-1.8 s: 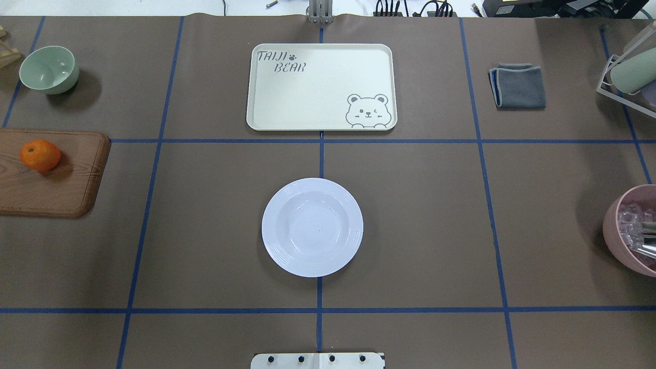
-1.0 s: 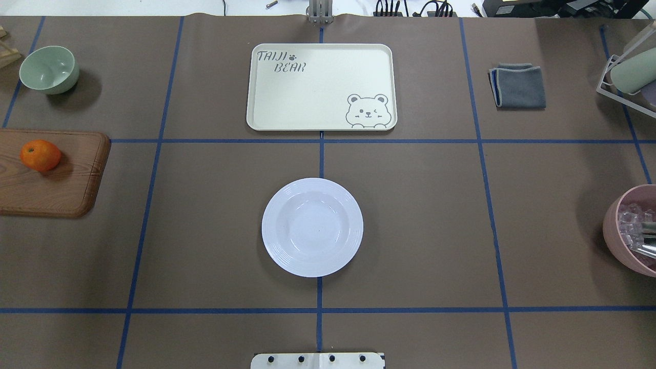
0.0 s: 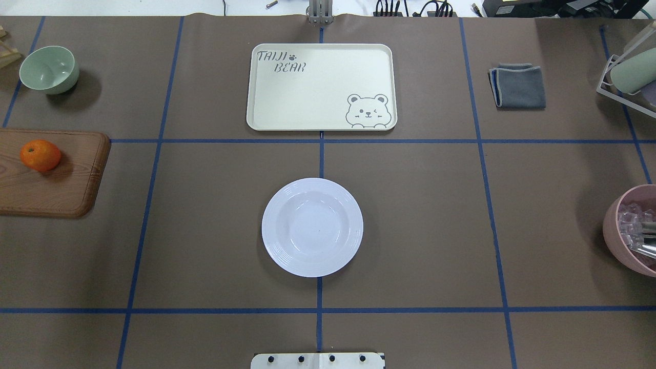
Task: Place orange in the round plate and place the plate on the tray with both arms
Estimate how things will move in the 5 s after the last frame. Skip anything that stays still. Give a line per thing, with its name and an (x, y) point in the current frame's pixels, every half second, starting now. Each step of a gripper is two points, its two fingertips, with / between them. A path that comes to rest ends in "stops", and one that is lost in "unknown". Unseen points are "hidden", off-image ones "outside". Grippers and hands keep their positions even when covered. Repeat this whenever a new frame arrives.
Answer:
orange: (40, 155) (40, 155) (40, 155) (40, 155) (40, 155) (40, 155) (40, 155) (40, 155) (44, 153) (47, 152) (53, 147)
robot's left gripper: outside outside outside outside/(4, 135) outside/(34, 134) (16, 136)/(53, 140) (16, 140)/(53, 144) (23, 147)/(59, 151) (25, 148)/(60, 153) (34, 149)/(60, 152) (51, 134)/(78, 135)

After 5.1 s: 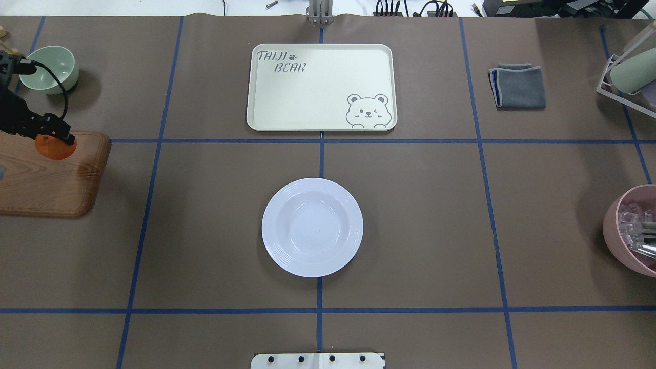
orange: (55, 145) (163, 122) (223, 147) (271, 179) (299, 211) (311, 225) stops
robot's left gripper: (61, 126)/(88, 125) (147, 117)/(178, 109) (239, 165)/(270, 154) (282, 201)/(311, 192) (288, 217)/(317, 208) (270, 200)/(309, 189) (209, 139)/(250, 133) (165, 115)/(207, 112) (91, 86)/(134, 87) (35, 71)/(80, 75) (8, 59)/(55, 62)
robot's right gripper: outside outside outside outside outside outside outside outside (558, 111)/(585, 118) (447, 109)/(484, 116) (379, 148)/(410, 162)

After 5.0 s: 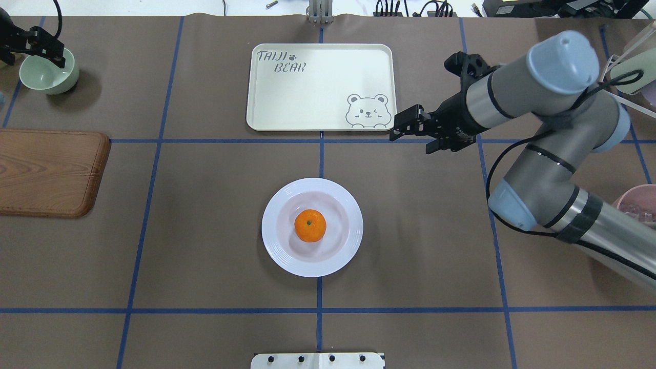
orange: (311, 225) (311, 225) (311, 225) (311, 225) (311, 225) (311, 225) (311, 225) (311, 225) (306, 224) (296, 221) (280, 208)
white round plate: (312, 227) (312, 227) (312, 227) (312, 227) (312, 227) (312, 227) (312, 227) (312, 227) (307, 226) (298, 223) (284, 213)
robot's left gripper: (9, 59)/(56, 62) outside/(46, 59) outside/(44, 57) outside/(45, 59) outside/(45, 60) outside/(45, 61) outside/(44, 62) outside/(44, 63) stops
robot's right gripper: (380, 147)/(411, 160) (367, 163)/(393, 179) (358, 177)/(380, 193) (346, 192)/(368, 207) (344, 206)/(366, 220) (340, 209)/(362, 223) (335, 212)/(358, 226) (327, 214)/(350, 229) (323, 217)/(346, 231) (317, 215)/(334, 226) (316, 216)/(318, 218)

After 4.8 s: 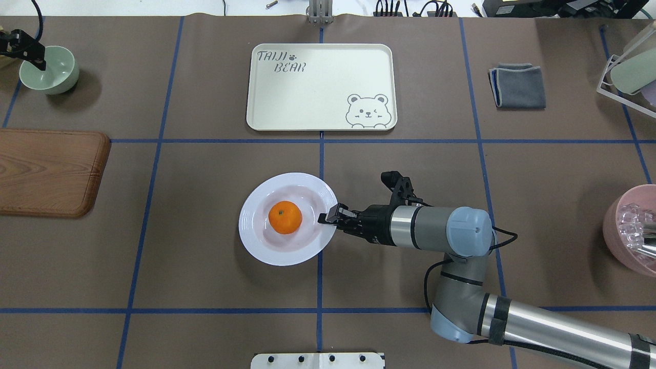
orange: (285, 217) (269, 189) (272, 137) (289, 82) (307, 66) (313, 70) stops
white round plate: (288, 218) (275, 200) (276, 151) (289, 93) (307, 76) (313, 79) (316, 84) stops
robot's left gripper: outside/(42, 66) outside/(38, 69) outside/(36, 68) outside/(37, 68) outside/(37, 68) outside/(37, 68) outside/(37, 67) outside/(35, 70) outside/(27, 85) outside outside
robot's right gripper: (318, 217)/(322, 220) (306, 208)/(309, 210) (305, 161)/(307, 164) (314, 99)/(316, 102) (327, 87)/(329, 90) (333, 93)/(334, 96) (358, 101)/(377, 119) (431, 100)/(465, 117) (578, 111)/(620, 117) outside outside

